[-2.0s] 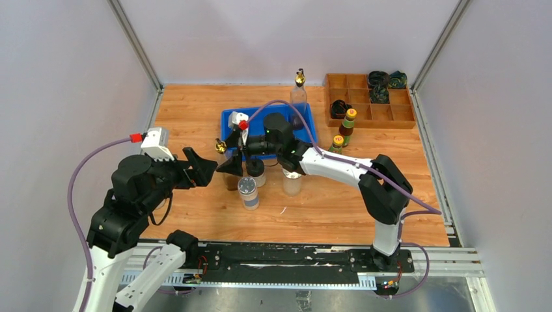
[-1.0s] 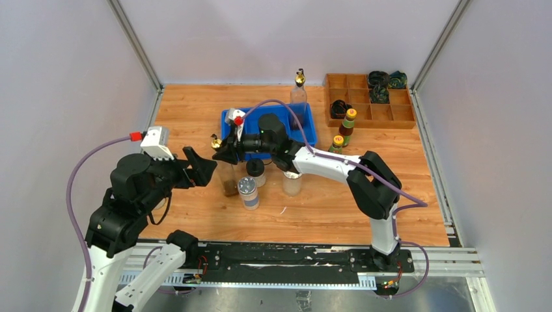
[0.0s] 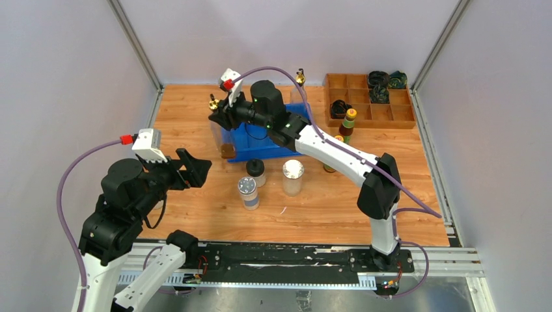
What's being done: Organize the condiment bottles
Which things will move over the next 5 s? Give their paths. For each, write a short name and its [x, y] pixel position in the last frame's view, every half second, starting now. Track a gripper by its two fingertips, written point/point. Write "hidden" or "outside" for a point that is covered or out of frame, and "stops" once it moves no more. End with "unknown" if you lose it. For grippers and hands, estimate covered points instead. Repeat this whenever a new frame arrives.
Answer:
glass bottle with gold spout: [223, 133] [252, 116] [293, 106] [300, 109] [301, 117] stops
robot's left gripper: [185, 161]/[211, 160] [185, 161]/[211, 160] [185, 161]/[211, 160] [189, 160]/[215, 159] [189, 159]/[215, 159] [189, 159]/[215, 159] [189, 160]/[215, 159] [189, 161]/[215, 161] [189, 163]/[216, 162] [198, 162]/[224, 160] [216, 157]/[241, 157]
robot's right gripper: [210, 115]/[215, 108] [236, 96]/[244, 90] [287, 73]/[297, 70] [302, 79]/[311, 78] [303, 94]/[312, 94] [303, 100]/[312, 101] [302, 100]/[311, 101] [296, 98]/[315, 100] [298, 90]/[326, 93] [319, 120]/[348, 112] [332, 156]/[358, 150]

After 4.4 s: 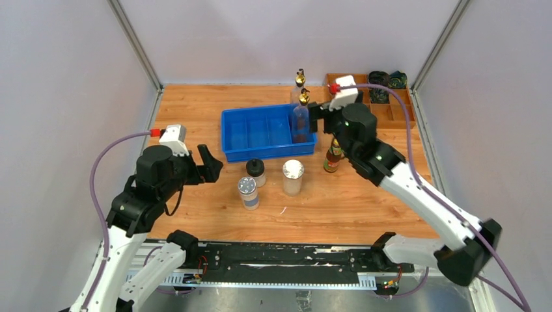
clear jar with silver lid: [292, 177] [292, 177] [292, 177] [292, 177] [292, 177] [290, 173] [276, 142] [271, 126] hidden [277, 116] [277, 116]
robot's left gripper: [196, 163]/[222, 162] [215, 156]/[240, 156] [214, 157]/[238, 158] [206, 162]/[231, 159] [206, 163]/[231, 159] [205, 164]/[230, 161] [205, 164]/[229, 161] [205, 164]/[230, 162] stops
robot's right gripper: [311, 110]/[341, 103] [332, 150]/[358, 144] [327, 163]/[351, 156] [295, 182]/[311, 167] [285, 180]/[301, 164] [284, 173]/[299, 160] [272, 144]/[288, 131] [254, 121]/[270, 109] [264, 100]/[282, 92] [262, 102]/[280, 94] [264, 111]/[282, 104]

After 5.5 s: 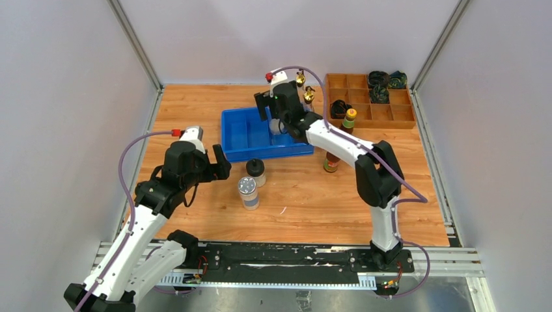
shaker jar with blue label: [248, 192] [248, 192] [248, 192] [248, 192] [248, 192] [248, 191] [248, 191] [250, 179] [265, 154] [280, 136] [282, 129]
robot's left gripper: [205, 166]/[230, 164] [205, 167]/[230, 166] [212, 171]/[235, 171] [224, 178]/[243, 179] [223, 184]/[245, 185] [231, 178]/[255, 183] [239, 177]/[259, 181] [239, 166]/[256, 170] [258, 128]/[277, 135] [274, 115]/[290, 122] [282, 109]/[298, 115]
robot's right gripper: [262, 106]/[285, 98] [264, 135]/[287, 120] [280, 218]/[300, 198] [270, 211]/[291, 188] [293, 194]/[318, 175] [295, 197]/[320, 178] [303, 198]/[327, 180] [305, 200]/[329, 183] [304, 201]/[328, 183] [313, 192]/[337, 174] [323, 187]/[347, 167]

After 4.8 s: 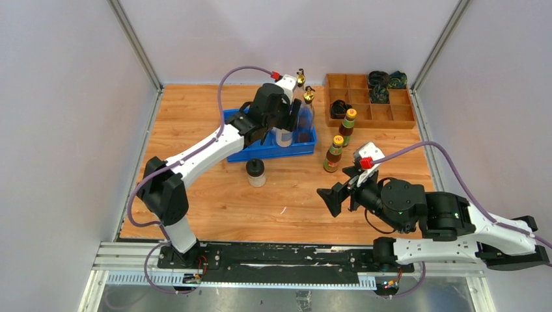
robot's left gripper: [281, 112]/[296, 118] [276, 109]/[291, 114] [274, 111]/[289, 116] [273, 114]/[288, 119] [271, 114]/[288, 119] [266, 111]/[289, 117] [269, 117]/[293, 128] [312, 146]/[332, 161] [331, 135]/[351, 150] [335, 138]/[346, 145] [336, 139]/[344, 144]
robot's right gripper: [318, 188]/[342, 168] [323, 185]/[349, 166] [342, 143]/[375, 135] [369, 145]/[399, 147] [369, 149]/[399, 150] [366, 151]/[395, 153] [366, 153]/[394, 154] [377, 149]/[408, 152] [378, 152]/[409, 155] [375, 155]/[406, 157] [374, 157]/[404, 159]

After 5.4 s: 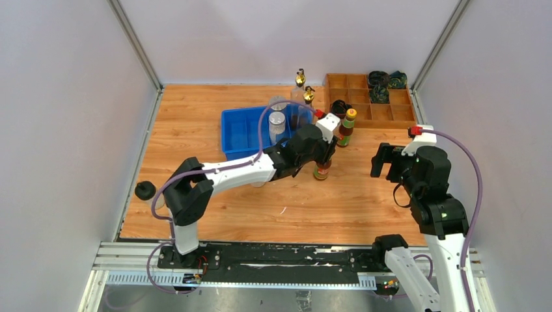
yellow-capped sauce bottle: [323, 162] [303, 148] [269, 120] [255, 110] stops
robot's left gripper: [327, 144]/[335, 149] [304, 126]/[313, 132] [255, 86]/[265, 88] [253, 90]/[262, 92] [255, 91]/[263, 93] [252, 96]/[260, 97] [248, 95]/[261, 97] [241, 89]/[261, 92] [238, 78]/[257, 81] [279, 105]/[301, 117] [323, 113]/[345, 127]
robot's right gripper: [374, 158]/[404, 160] [371, 159]/[400, 161] [368, 159]/[397, 161] [366, 157]/[394, 159] [363, 156]/[391, 157] [360, 157]/[387, 159] [358, 156]/[385, 157] [357, 156]/[383, 158] [356, 156]/[383, 157] [359, 154]/[386, 154] [367, 159]/[396, 159]

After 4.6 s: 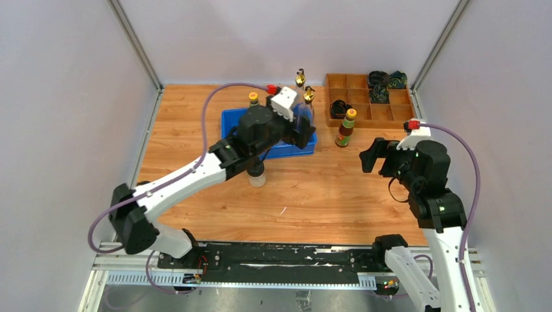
yellow-capped sauce bottle: [346, 128] [346, 128] [346, 128] [346, 128] [345, 130] [337, 139] [318, 164] [289, 169] [267, 124] [262, 124] [259, 128]
robot's left gripper: [293, 114]/[315, 127] [335, 112]/[355, 127] [342, 113]/[362, 127] [344, 111]/[359, 120] [348, 113]/[357, 118] [339, 123]/[347, 128] [320, 151]/[329, 157] [291, 154]/[300, 161] [268, 104]/[278, 108] [259, 107]/[269, 110] [255, 110]/[264, 112]
robot's right gripper: [361, 153]/[389, 154] [367, 161]/[395, 161] [364, 164]/[392, 163] [363, 165]/[390, 165] [360, 168]/[387, 167] [359, 166]/[386, 166] [358, 164]/[385, 164] [355, 164]/[380, 165] [355, 165]/[379, 165] [355, 165]/[379, 165] [352, 168]/[376, 168]

